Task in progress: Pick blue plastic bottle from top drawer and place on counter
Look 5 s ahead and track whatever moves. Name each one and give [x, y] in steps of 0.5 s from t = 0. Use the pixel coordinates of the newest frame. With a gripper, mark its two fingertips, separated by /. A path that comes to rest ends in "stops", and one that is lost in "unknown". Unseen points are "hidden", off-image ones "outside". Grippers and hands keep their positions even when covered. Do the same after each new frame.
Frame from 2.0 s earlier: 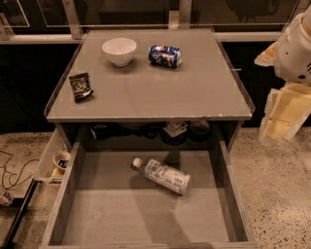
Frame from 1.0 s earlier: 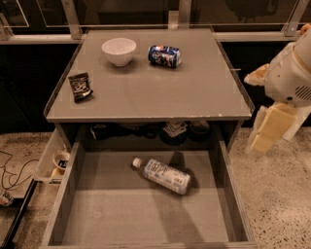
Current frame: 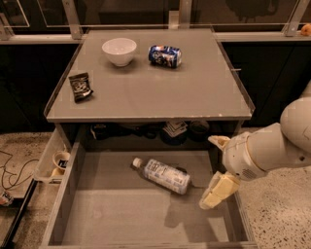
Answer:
clear plastic bottle with blue label: [163, 176] [163, 176] [163, 176] [163, 176] [163, 176] [163, 176] [163, 176] [161, 177] [158, 178] [164, 170] [173, 159]
robot gripper with yellow fingers: [203, 206]/[209, 139] [198, 207]/[206, 141] [188, 211]/[197, 148] [178, 210]/[190, 152] [173, 208]/[185, 156] [169, 206]/[182, 159] [166, 204]/[179, 163] [165, 195]/[173, 170] [166, 193]/[172, 171] [171, 187]/[177, 164] [181, 175]/[187, 153]

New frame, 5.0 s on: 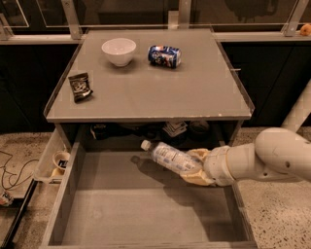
clear plastic bottle with blue label: [173, 159] [193, 141] [212, 123] [213, 106] [214, 89] [206, 69] [198, 62] [198, 65] [197, 69] [196, 72] [194, 76]
robot gripper with yellow fingers: [181, 175]/[187, 153] [203, 158]/[208, 133] [225, 140]/[229, 110] [225, 122]/[230, 92] [225, 104]/[231, 74] [216, 82]/[222, 57] [208, 73]/[214, 51] [207, 75]/[213, 54] [206, 77]/[211, 58] [204, 81]/[209, 62] [202, 85]/[207, 66]

